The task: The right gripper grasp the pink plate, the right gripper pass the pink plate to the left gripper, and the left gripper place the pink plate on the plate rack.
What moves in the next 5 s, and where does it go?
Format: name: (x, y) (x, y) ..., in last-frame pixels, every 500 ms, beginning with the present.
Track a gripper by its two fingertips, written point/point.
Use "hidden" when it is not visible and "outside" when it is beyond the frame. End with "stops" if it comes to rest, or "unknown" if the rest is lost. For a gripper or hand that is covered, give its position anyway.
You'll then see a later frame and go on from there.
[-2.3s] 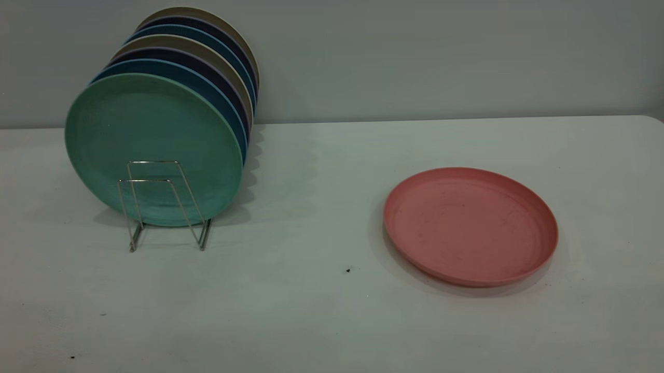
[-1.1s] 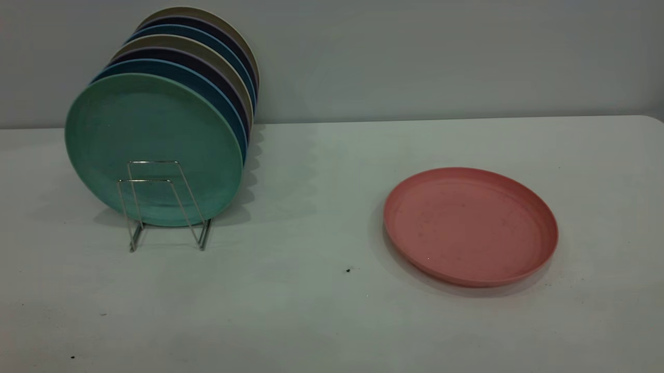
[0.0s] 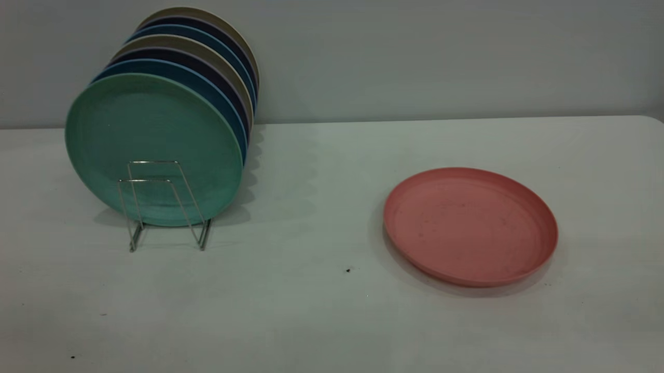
pink plate: (471, 226) (471, 226) (471, 226) (471, 226) (468, 226) (465, 226) (456, 212) (415, 165) (368, 160) (356, 151) (308, 110)
robot's left gripper: outside outside (113, 26)/(147, 17) (244, 110)/(277, 108) (255, 113)/(289, 112) (255, 114)/(289, 112) (255, 112)/(289, 111) (266, 96)/(303, 87) (280, 137)/(311, 126) (295, 130)/(300, 128) (276, 71)/(281, 72)
robot's right gripper: outside outside (601, 138)/(646, 145) (558, 193)/(591, 210) (538, 232)/(566, 252) (519, 231)/(542, 248) (533, 237)/(533, 238) (485, 181)/(486, 181) (431, 176)/(431, 177) (423, 164)/(428, 170) outside

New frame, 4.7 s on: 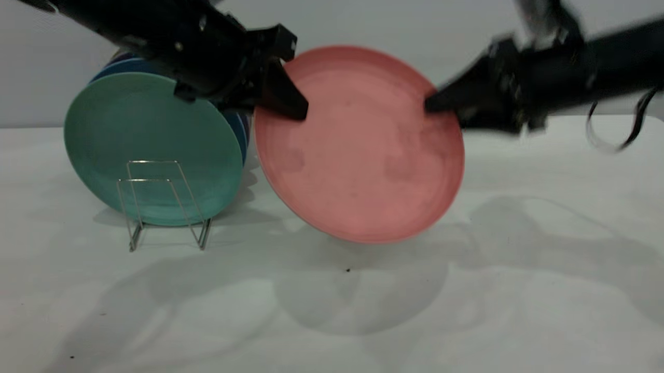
pink plate: (359, 144) (266, 83) (133, 25) (94, 54) (94, 77) (98, 102) (92, 83) (90, 81) (95, 95) (115, 123) (130, 144)
robot's left gripper: (297, 116)/(302, 115) (221, 10)/(225, 13) outside outside (85, 2)/(84, 9) (92, 25)/(91, 32) (84, 7)/(83, 15) (83, 7)/(82, 14) (92, 25)/(91, 32) (110, 54)/(110, 63) (114, 45)/(113, 70)
robot's right gripper: (428, 100)/(441, 117) outside outside outside outside outside outside outside outside outside outside

